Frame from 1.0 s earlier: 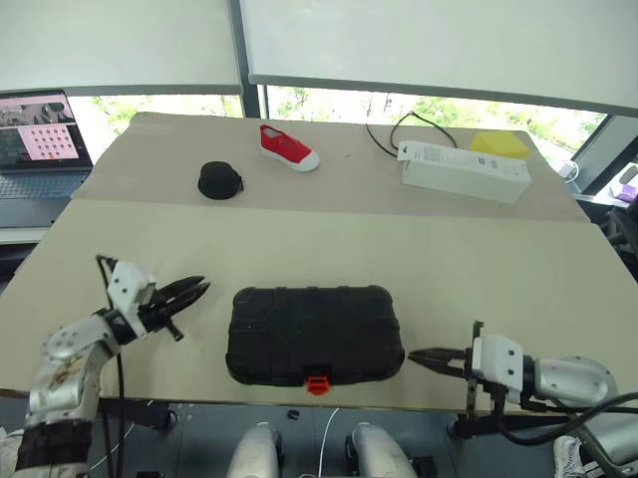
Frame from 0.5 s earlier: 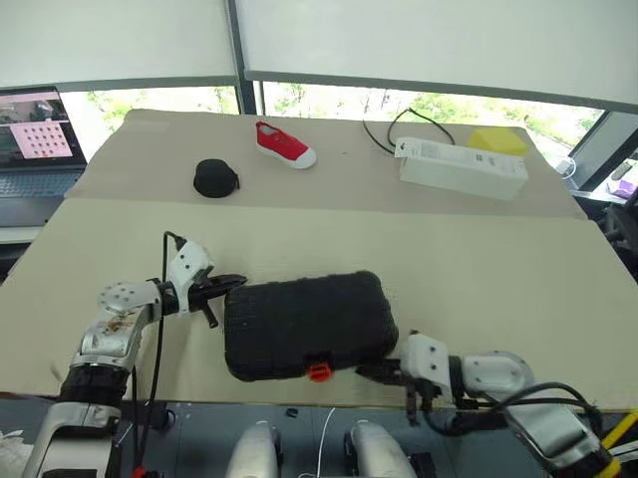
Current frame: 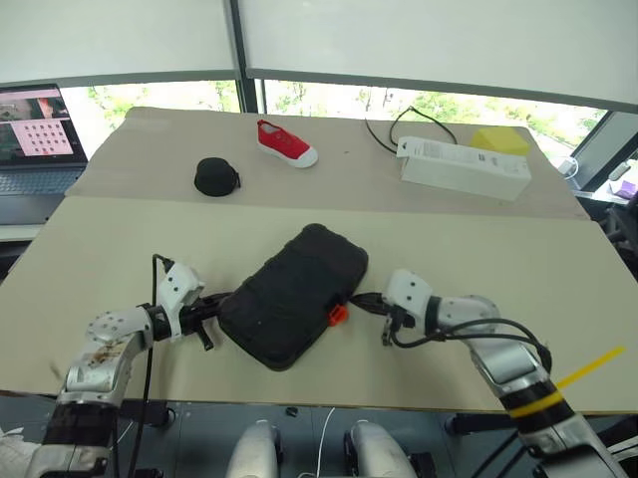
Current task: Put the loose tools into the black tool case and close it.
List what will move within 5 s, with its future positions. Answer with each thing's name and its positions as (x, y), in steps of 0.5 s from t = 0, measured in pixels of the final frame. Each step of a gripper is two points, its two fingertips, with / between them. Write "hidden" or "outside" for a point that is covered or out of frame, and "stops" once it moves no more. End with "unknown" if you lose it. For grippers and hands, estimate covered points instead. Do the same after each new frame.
left gripper: (237, 296)/(238, 299) (228, 252)/(229, 255) (302, 265)/(302, 268) (300, 265)/(300, 268) (298, 265)/(298, 268) (299, 268)/(299, 271) (300, 270)/(300, 273) (299, 271)/(299, 274) (299, 273)/(299, 276) (298, 276)/(298, 279) (297, 278)/(297, 281)
right gripper: (350, 298)/(349, 301) (366, 301)/(365, 304) (342, 319)/(341, 322) (337, 312)/(336, 315) (339, 301)/(338, 304) (341, 302)/(340, 305) (339, 308)/(338, 311) (332, 295)/(331, 298) (341, 297)/(335, 306) (339, 297)/(325, 316) (336, 300)/(326, 314)

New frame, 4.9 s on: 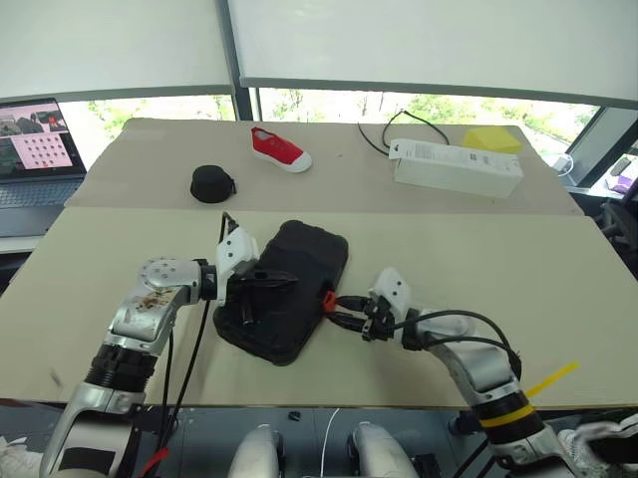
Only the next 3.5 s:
right gripper: (335, 300)/(325, 314) (339, 299)/(329, 314) (340, 298)/(330, 313) (334, 292)/(323, 312) (347, 299)/(339, 316) (332, 302)/(331, 304) (321, 311)/(320, 314) (334, 311)/(333, 314)

